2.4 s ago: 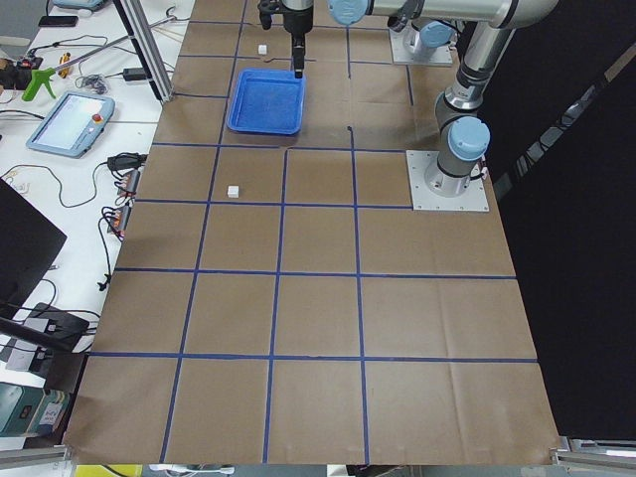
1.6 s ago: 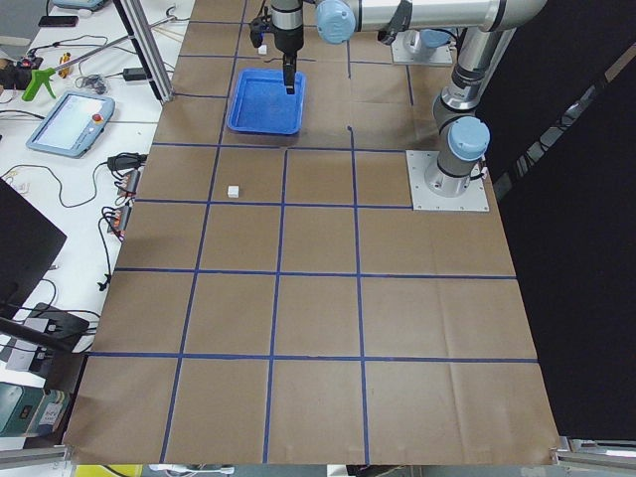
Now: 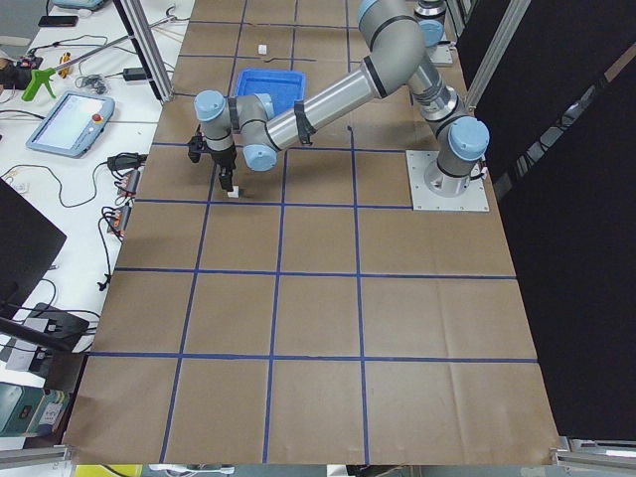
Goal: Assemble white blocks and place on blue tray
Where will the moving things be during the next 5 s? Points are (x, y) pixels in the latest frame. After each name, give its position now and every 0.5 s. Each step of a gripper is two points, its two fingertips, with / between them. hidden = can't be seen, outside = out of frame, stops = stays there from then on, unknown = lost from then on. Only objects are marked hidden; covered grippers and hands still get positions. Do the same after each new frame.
white block: (234, 192) (234, 192) (234, 190) (234, 188) (235, 182) (240, 160) (245, 138) (252, 121) (262, 111) (273, 102) (276, 100)
white block: (262, 49) (262, 49) (262, 49) (262, 49) (262, 49) hidden hidden hidden hidden (251, 36) hidden
left gripper: (227, 191)/(229, 178) (229, 201)/(231, 186) (230, 200)/(232, 186) (232, 195)/(233, 184) (234, 187)/(236, 179) (237, 164)/(243, 158) (241, 140)/(249, 137) (247, 122)/(258, 121) (257, 112)/(268, 111) (268, 102)/(279, 102) (269, 100)/(282, 100)
right gripper: outside outside outside outside (249, 35)/(273, 35) (249, 39)/(273, 39) (249, 42)/(272, 42) (249, 42)/(270, 42) (248, 39)/(265, 39) (248, 36)/(259, 36) (249, 36)/(259, 36)

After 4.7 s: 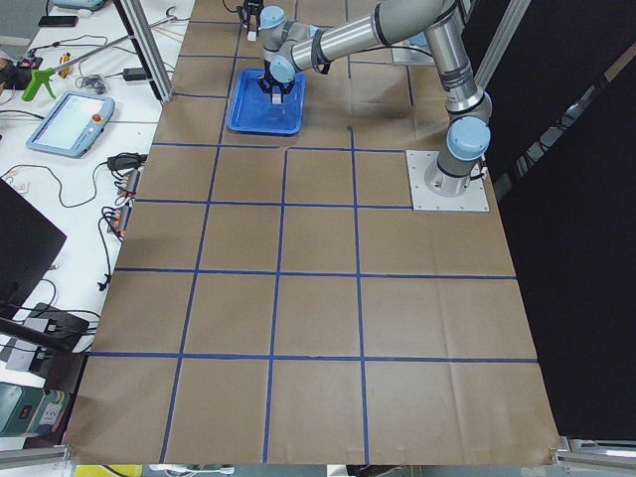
white block: (251, 36) hidden hidden hidden hidden hidden (270, 84) (272, 90) (274, 95) stops
left gripper: (271, 98)/(282, 98) (268, 102)/(282, 102) (265, 105)/(282, 105) (261, 106)/(281, 106) (253, 101)/(274, 101) (258, 91)/(278, 88) (274, 78)/(291, 70) (278, 76)/(288, 67) (281, 74)/(285, 64) stops
right gripper: (247, 35)/(257, 35) (250, 37)/(260, 37) (252, 40)/(262, 40) (255, 44)/(265, 44) (257, 56)/(267, 56) (261, 69)/(270, 69) (265, 83)/(275, 83) (267, 88)/(277, 88) (269, 93)/(279, 93) stops

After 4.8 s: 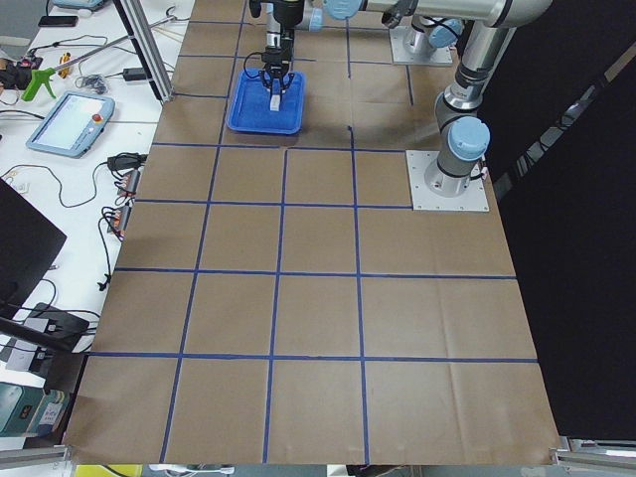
right gripper: (270, 97)/(281, 97) (271, 97)/(281, 97) (271, 97)/(281, 97) (271, 97)/(281, 97) (269, 97)/(284, 97) (267, 97)/(286, 97) (266, 95)/(288, 96) (264, 81)/(286, 82) (261, 69)/(284, 69) outside outside

